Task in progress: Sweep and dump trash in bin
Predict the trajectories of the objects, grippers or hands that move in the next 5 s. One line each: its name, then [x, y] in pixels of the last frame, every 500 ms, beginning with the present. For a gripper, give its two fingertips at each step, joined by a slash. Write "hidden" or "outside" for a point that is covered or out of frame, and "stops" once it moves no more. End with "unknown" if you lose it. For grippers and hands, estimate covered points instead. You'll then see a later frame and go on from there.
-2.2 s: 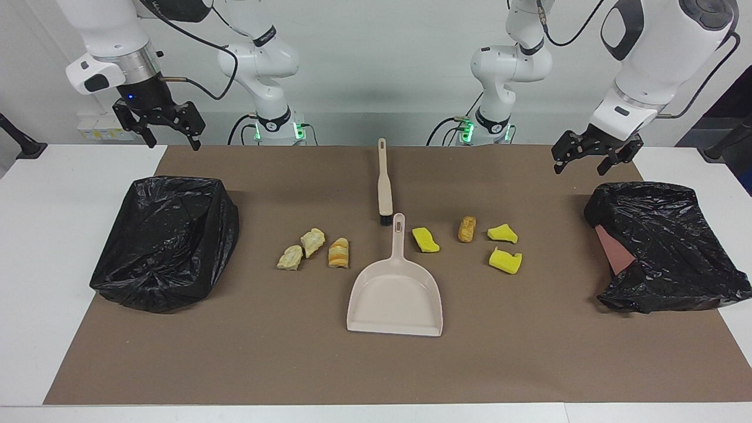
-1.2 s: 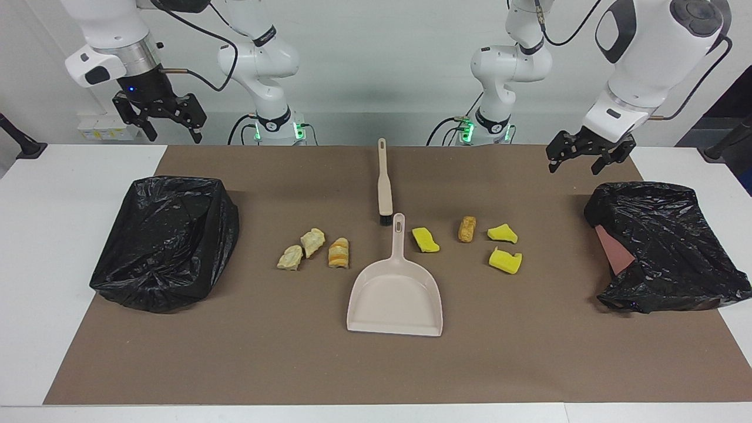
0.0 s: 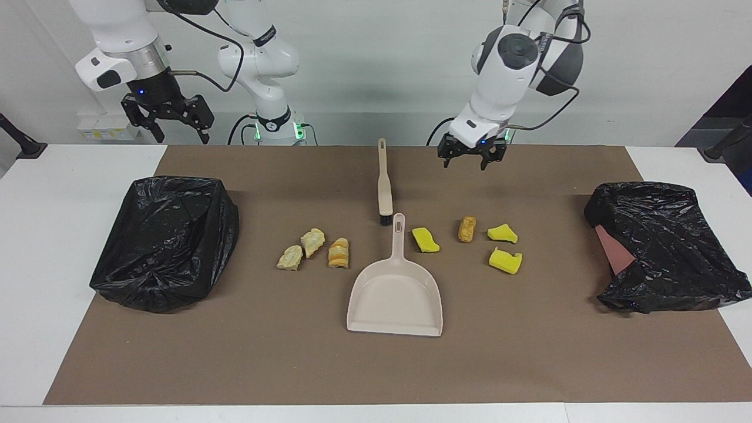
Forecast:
beige hand brush: [384, 183] [384, 183] [384, 183] [384, 183] [384, 183] [398, 183] [436, 193] [491, 217] [539, 235] [547, 245] [534, 245]
robot's left gripper: [446, 166]/[480, 168] [403, 162]/[434, 165] [375, 165]/[403, 166] [372, 166]/[398, 167] [375, 169]/[391, 169] [387, 166]/[394, 166] [423, 171]/[431, 170] [474, 195]/[482, 194] [529, 214]/[537, 214] [543, 227]/[551, 227] [522, 228]/[530, 229]
robot's right gripper: [163, 140]/[205, 141] [163, 140]/[205, 142] [164, 141]/[206, 142] [164, 141]/[206, 142] [164, 141]/[206, 142] [164, 141]/[206, 142] [184, 147]/[226, 146] [279, 192]/[317, 192] [350, 221]/[384, 225] [378, 235]/[411, 237] [388, 237]/[403, 238]

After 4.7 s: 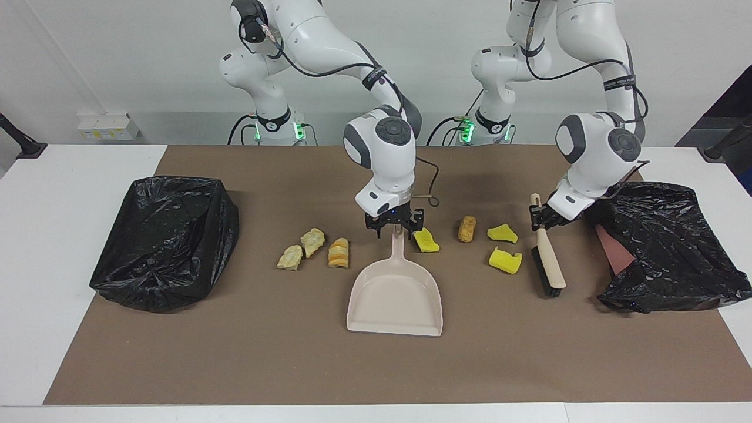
beige hand brush: [545, 248] [526, 243] [512, 239] [514, 235] [514, 233] [494, 229] [456, 218] [418, 206] [415, 201] [436, 199] [443, 199]
pale pink dustpan: [395, 289] [396, 288] [411, 286] [389, 241] [374, 217] [378, 220] [386, 224] stops
yellow sponge piece: [425, 240] [425, 240] [425, 240] [425, 240] [425, 240] [426, 241] [410, 243] [382, 232] [377, 227] stops
yellow sponge block: [505, 261] [503, 261] [491, 259] [486, 257] [483, 256] [471, 253] [438, 251] [398, 243] stops
yellow sponge wedge: [503, 233] [503, 233] [491, 228] [486, 226] [484, 224] [475, 218] [452, 208] [421, 197] [417, 202] stops
brown oval nugget: [466, 229] [466, 229] [466, 229] [465, 228] [464, 228] [462, 227] [443, 222] [410, 214] [397, 208] stops
robot's left gripper: [535, 229]/[543, 230] [516, 225]/[524, 226] [503, 220]/[511, 221] [495, 217]/[504, 217] [512, 214]/[520, 215] [490, 211]/[497, 212] [452, 201]/[460, 202] [410, 186]/[417, 187] [404, 180]/[411, 181] [420, 178]/[428, 179] [440, 183]/[447, 182]
robot's right gripper: [380, 236]/[408, 238] [390, 236]/[402, 237] [384, 233]/[395, 230] [330, 202]/[339, 195] [314, 201]/[317, 192] [327, 204]/[330, 195] [337, 207]/[341, 198] stops

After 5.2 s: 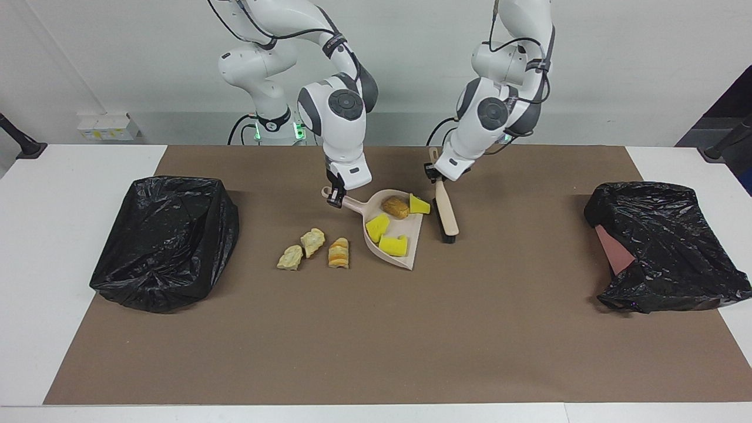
beige hand brush: [443, 199] [415, 193] [441, 203] [446, 204] [421, 192] [407, 183] [406, 182] stops
pale pink dustpan: [387, 224] [387, 224] [384, 227] [343, 228] [261, 216] [173, 201] [131, 203] [118, 201] [105, 182] [129, 157] [168, 164]
yellow sponge piece: [377, 228] [376, 229] [374, 231] [329, 232] [245, 221] [156, 208] [122, 211] [139, 216] [150, 210] [166, 205] hidden
yellow sponge block: [394, 246] [394, 246] [390, 248] [346, 250] [263, 238] [175, 220] [150, 219] [166, 221] [168, 221] [172, 219] [165, 225]
yellow sponge wedge: [419, 206] [398, 202] [398, 204] [360, 204] [284, 190] [199, 178] [164, 180] [174, 184] [178, 188] [182, 192] hidden
brown oval nugget: [396, 207] [384, 211] [382, 214] [341, 213] [261, 201] [174, 187] [143, 190] [172, 197] [165, 200] [160, 203] [158, 204]
robot's left gripper: [433, 182]/[440, 181] [407, 174]/[414, 175] [430, 187]/[437, 186] [438, 189]/[445, 188] [404, 169]/[411, 169] [396, 167]/[403, 166] [395, 171]/[412, 169] [419, 189]/[446, 185] [468, 202]/[496, 200] [528, 193]/[560, 193] [551, 166]/[587, 166]
robot's right gripper: [338, 207]/[341, 198] [338, 207]/[341, 198] [335, 208]/[339, 199] [292, 204]/[297, 195] [195, 197]/[202, 187] [97, 176]/[105, 167] [52, 183]/[58, 173] [42, 187]/[44, 176] [22, 167]/[24, 155] [51, 126]/[54, 114] [91, 132]/[96, 121]

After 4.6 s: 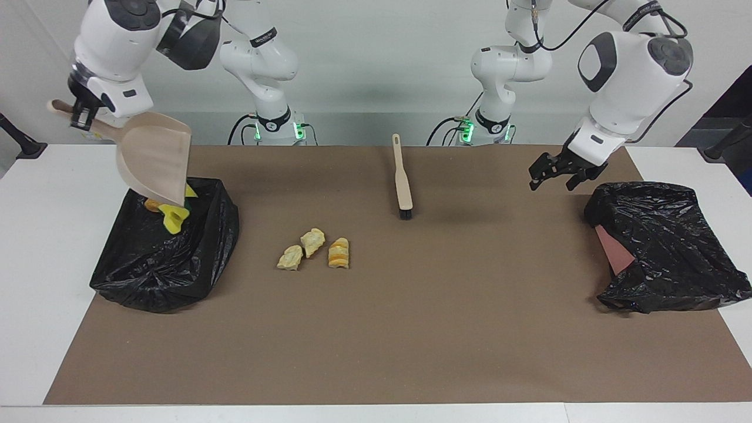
pale pink dustpan: [147, 154] [177, 168] [248, 208] [321, 248] [383, 280] [418, 304] stops
yellow sponge piece: [172, 207] hidden [196, 207] stops
robot's left gripper: [535, 187]/[568, 187] [558, 158]/[596, 158] [566, 156]/[605, 158] stops
robot's right gripper: [76, 127]/[80, 115] [103, 135]/[109, 125] [191, 153]/[203, 147] [300, 190]/[312, 188] [367, 220]/[379, 219] [405, 247]/[416, 246] [399, 250]/[413, 249] [380, 237]/[415, 235] [382, 182]/[415, 178] [383, 163]/[412, 159] [383, 163]/[410, 159]

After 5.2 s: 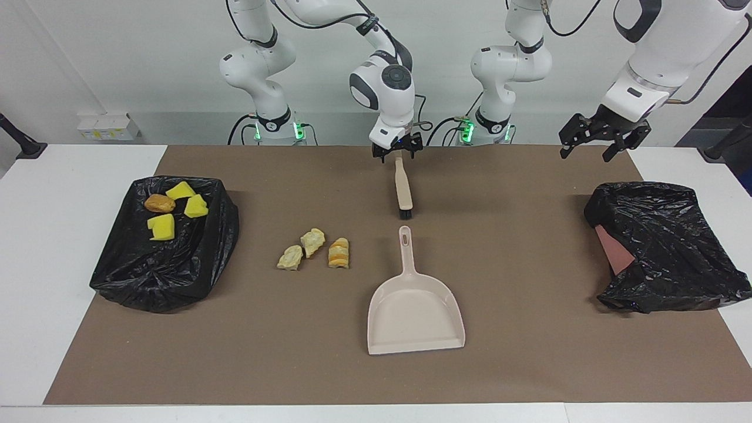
beige hand brush: [402, 179] [402, 179] [396, 181] [353, 182] [300, 211] [284, 228] [300, 222] [277, 203] [281, 208] [283, 213] [314, 219]
pale pink dustpan: [415, 307] [415, 307] [415, 307] [415, 307] [415, 307] [414, 307] [412, 307] [428, 307] [424, 289] [426, 263] [416, 245]
pale bread chunk: [290, 257] [290, 257] [290, 257] [290, 257] [290, 257] [295, 255] [314, 250] [313, 251] [313, 251] [313, 251] [327, 251]
pale bread chunk: [313, 242] [313, 242] [313, 242] [313, 242] [313, 242] [315, 241] [325, 235] [325, 235] [325, 235] [325, 235] [336, 233]
robot's left gripper: [566, 155]/[605, 158] [564, 156]/[604, 159] [512, 178]/[552, 183] [457, 210]/[495, 214] [413, 243]/[448, 246] [389, 250]/[422, 251] [403, 257]/[414, 257] [428, 253]/[439, 255] [448, 240]/[458, 247] [471, 234]/[476, 243] [460, 224]/[463, 233]
robot's right gripper: [384, 161]/[411, 157] [387, 156]/[406, 153] [388, 159]/[396, 158] [343, 153]/[351, 153] [278, 187]/[287, 188] [283, 200]/[292, 200] [293, 195]/[302, 194] [273, 172]/[282, 172] [276, 181]/[285, 181] [280, 185]/[288, 186] [307, 201]/[316, 200]

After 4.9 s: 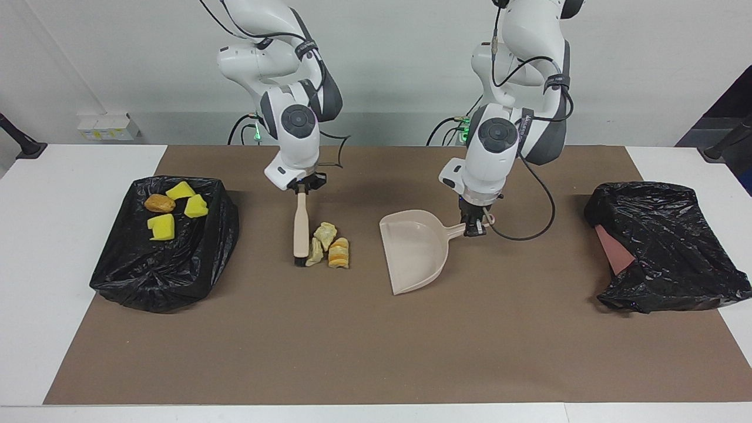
beige hand brush: [301, 219] [348, 220] [350, 193] [353, 170] [364, 163] [378, 171] [381, 178] stops
pale pink dustpan: [419, 247] [407, 241] [401, 243] [401, 244] [421, 242] [448, 230] [483, 227] [533, 225] [587, 214] [630, 204] [673, 206]
pale bread chunk: [314, 251] [362, 249] [373, 248] [385, 246] [403, 243] [432, 231] [468, 227] [520, 226] [574, 216] [616, 207] [658, 210]
pale bread chunk: [325, 235] [362, 228] [373, 227] [384, 225] [401, 220] [426, 206] [459, 201] [507, 201] [559, 193] [601, 185] [645, 188]
striped croissant piece: [338, 253] [382, 248] [392, 251] [403, 254] [423, 253] [454, 243] [493, 239] [545, 236] [600, 226] [641, 216] [684, 216]
robot's left gripper: [465, 226]/[468, 235] [450, 224]/[453, 233] [446, 223]/[449, 232] [446, 230]/[450, 238] [470, 230]/[473, 240] [500, 215]/[505, 226] [537, 205]/[543, 216] [588, 201]/[596, 212] [642, 190]/[650, 201] [685, 182]/[693, 192] [736, 183]/[744, 192]
robot's right gripper: [298, 192]/[306, 192] [343, 194]/[351, 193] [363, 176]/[372, 176] [347, 142]/[356, 141] [360, 137]/[368, 137] [372, 150]/[379, 149] [376, 159]/[384, 159] [370, 163]/[398, 161] [349, 172]/[382, 172] [266, 175]/[304, 177] [182, 158]/[223, 160]

